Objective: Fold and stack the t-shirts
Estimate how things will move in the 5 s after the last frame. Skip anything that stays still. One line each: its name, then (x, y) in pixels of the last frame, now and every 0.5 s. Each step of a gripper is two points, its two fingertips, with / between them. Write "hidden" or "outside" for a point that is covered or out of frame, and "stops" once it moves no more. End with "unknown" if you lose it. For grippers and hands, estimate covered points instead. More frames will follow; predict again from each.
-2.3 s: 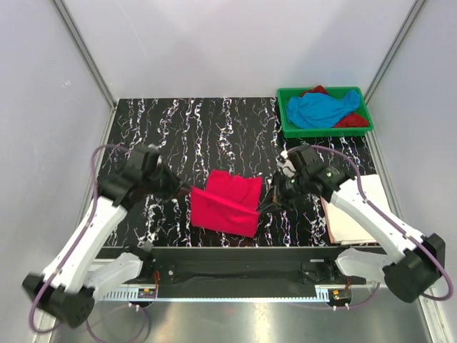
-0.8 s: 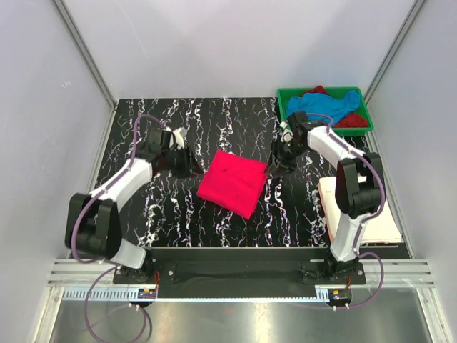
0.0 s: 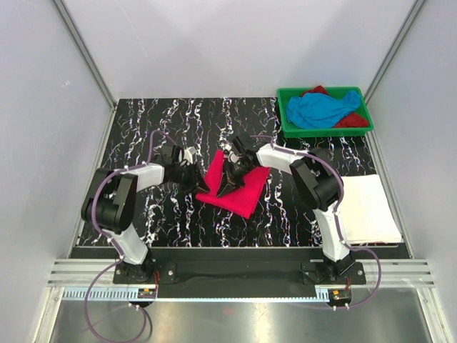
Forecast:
robot's left gripper: (207, 191)/(209, 190) (205, 183)/(208, 182) (208, 191)/(210, 190) (210, 174)/(213, 173) (225, 157)/(226, 155) (228, 148)/(231, 146) (250, 175)/(259, 178) (239, 216)/(245, 227) (249, 221)/(252, 230) (257, 215)/(258, 218) (252, 210)/(252, 210)
robot's right gripper: (218, 196)/(218, 196) (218, 195)/(218, 195) (223, 207)/(223, 207) (246, 194)/(246, 194) (259, 176)/(259, 176) (261, 171)/(262, 172) (267, 180)/(269, 182) (278, 167)/(297, 175) (289, 180)/(309, 188) (290, 184)/(311, 192) (288, 190)/(308, 199)

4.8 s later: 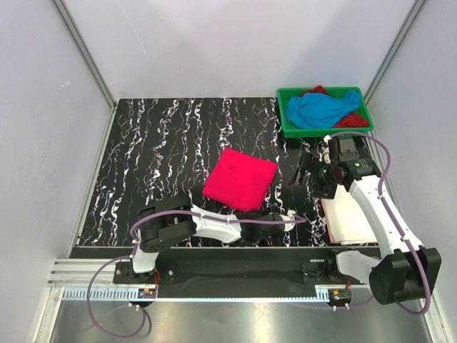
bright red t-shirt: (240, 179) (239, 177) (239, 178) (238, 179) (238, 179) (239, 179) (239, 180) (242, 184) (278, 187) (302, 179) (319, 174)
robot's left gripper: (255, 211)/(255, 211) (251, 205)/(251, 205) (249, 200)/(249, 200) (250, 195)/(250, 195) (250, 190)/(250, 190) (248, 189)/(248, 189) (247, 188)/(247, 188) (241, 208)/(246, 216) (225, 205)/(232, 211) (223, 212)/(230, 219) (223, 213)/(229, 220)
robot's right gripper: (290, 186)/(310, 194) (281, 188)/(299, 199) (268, 177)/(280, 191) (265, 181)/(276, 196) (260, 178)/(270, 192) (259, 175)/(266, 189) (259, 175)/(263, 183) (265, 180)/(265, 180) (304, 179)/(304, 179) (324, 158)/(324, 158) (338, 153)/(338, 153)

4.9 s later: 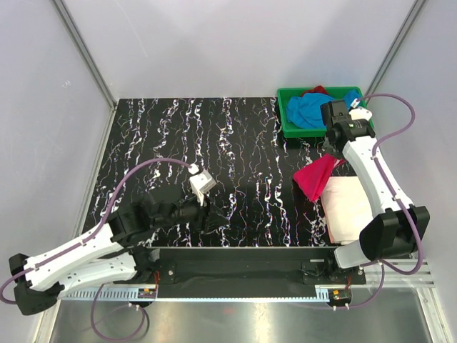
bright red t-shirt: (316, 176) (328, 168) (336, 167) (341, 172) (344, 180) (346, 181) (347, 187) (348, 192) (352, 197) (357, 205) (357, 205)
robot's right gripper: (337, 154)/(337, 154) (348, 146)/(348, 146) (357, 145)/(357, 145) (367, 155)/(367, 155) (371, 168)/(371, 168) (375, 171)/(375, 171) (380, 180)/(380, 180) (382, 192)/(382, 192) (384, 199)/(384, 199) (384, 182)/(397, 197) (369, 201)/(370, 202)

